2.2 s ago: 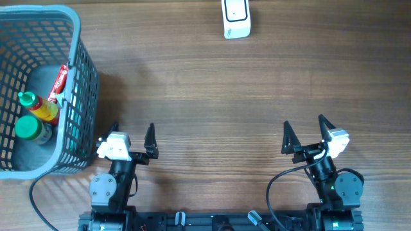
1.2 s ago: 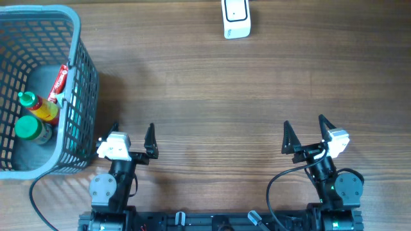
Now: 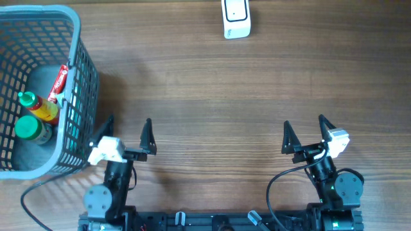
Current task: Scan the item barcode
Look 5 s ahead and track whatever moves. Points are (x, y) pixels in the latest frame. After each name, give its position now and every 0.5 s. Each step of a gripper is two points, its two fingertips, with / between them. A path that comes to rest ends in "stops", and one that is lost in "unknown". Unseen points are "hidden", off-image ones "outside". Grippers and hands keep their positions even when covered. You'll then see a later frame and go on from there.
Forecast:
red sauce bottle with yellow label and green cap: (40, 108) (40, 108) hidden hidden (40, 108) (40, 108) (40, 108) (41, 108) (38, 104) (22, 79) (83, 41)
robot's left gripper: (112, 114)/(148, 119) (94, 108)/(135, 116) (70, 51)/(115, 46) (72, 40)/(115, 31) (9, 69)/(27, 31) (29, 107)/(23, 71) (47, 113)/(37, 81) (36, 123)/(24, 93) (36, 113)/(32, 102) (12, 90)/(5, 76) (63, 51)/(60, 35)

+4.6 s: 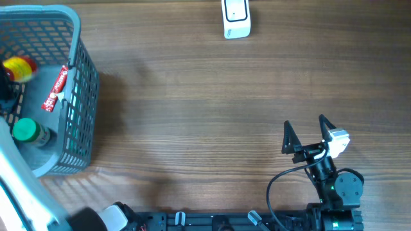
red sauce bottle with yellow label and green cap: (15, 70) (94, 37) (182, 80) (199, 87) (215, 93) (218, 98) stops
robot's left gripper: (5, 84)/outside (83, 51)/(83, 35) (169, 77)/(180, 67) (198, 80)/(211, 79) (211, 81)/(223, 85) (216, 85)/(229, 91) (209, 83)/(237, 96) (182, 37)/(221, 51) (29, 53)/(61, 21) (9, 123)/(12, 83) (8, 135)/(19, 101)

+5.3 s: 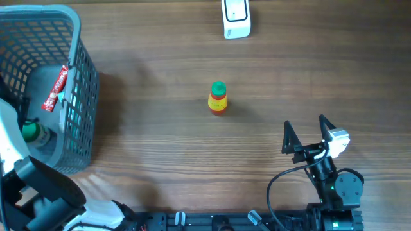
jar with green lid: (31, 132) (31, 132) (33, 131) (12, 112) (27, 66) (85, 69) (150, 86) (190, 96) stops
robot's left gripper: (9, 147)/(17, 114) (19, 144)/(26, 113) (31, 140)/(36, 122) (7, 128)/(10, 106) (3, 81)/(3, 56) (130, 79)/(144, 62) (173, 103)/(189, 92) (179, 100)/(195, 88) (178, 100)/(195, 87) (175, 102)/(193, 89) (176, 92)/(201, 75)

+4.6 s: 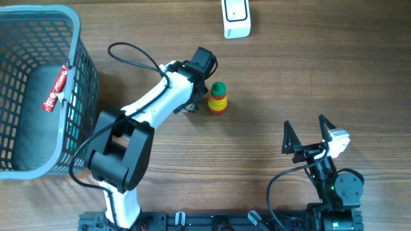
light teal packet: (68, 109) (68, 109) (68, 109) (68, 109) (68, 109) (68, 109) (61, 100) (31, 69) (86, 41) (151, 60) (171, 90)
robot's left gripper: (175, 103)/(193, 91) (175, 80)/(201, 63) (75, 58)/(97, 20) (9, 117)/(6, 76) (54, 124)/(51, 93) (78, 124)/(73, 99) (71, 112)/(71, 112) (16, 86)/(16, 85) (79, 54)/(79, 54) (154, 71)/(154, 71) (164, 99)/(164, 99)

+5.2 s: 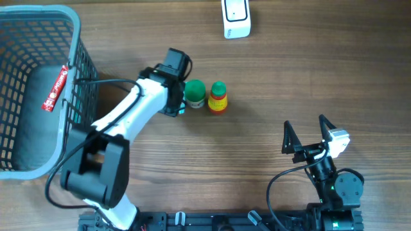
red sauce bottle with yellow label and green cap: (218, 98) (223, 101) (227, 102) stops
jar with green lid: (195, 94) (203, 94) (208, 94) stops
light teal packet: (175, 98) (183, 99) (187, 99) stops
robot's left gripper: (174, 102)/(174, 102) (182, 117)/(189, 102) (155, 93)/(169, 63) (39, 65)/(55, 29) outside (32, 108)/(22, 82) (62, 106)/(43, 85) (69, 95)/(49, 84) (68, 90)/(64, 88) (68, 85)/(68, 85) (69, 88)/(42, 70)

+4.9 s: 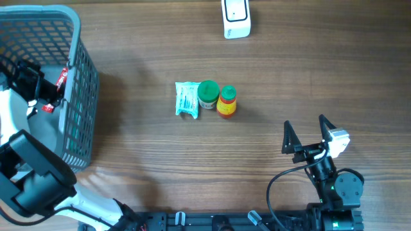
red coffee stick sachet: (56, 90) (57, 90) (58, 90) (58, 90) (58, 101) (38, 43) (98, 6) (214, 21) (235, 68) (256, 116) hidden
robot's left gripper: (69, 86)/(42, 68) (74, 93)/(47, 79) (74, 92)/(50, 82) (82, 100)/(59, 90) (67, 93)/(67, 92) (30, 57)/(30, 56) (67, 5)/(67, 5) (248, 33)/(248, 33) (262, 87)/(262, 87) (259, 116)/(259, 116) (250, 112)/(255, 114)

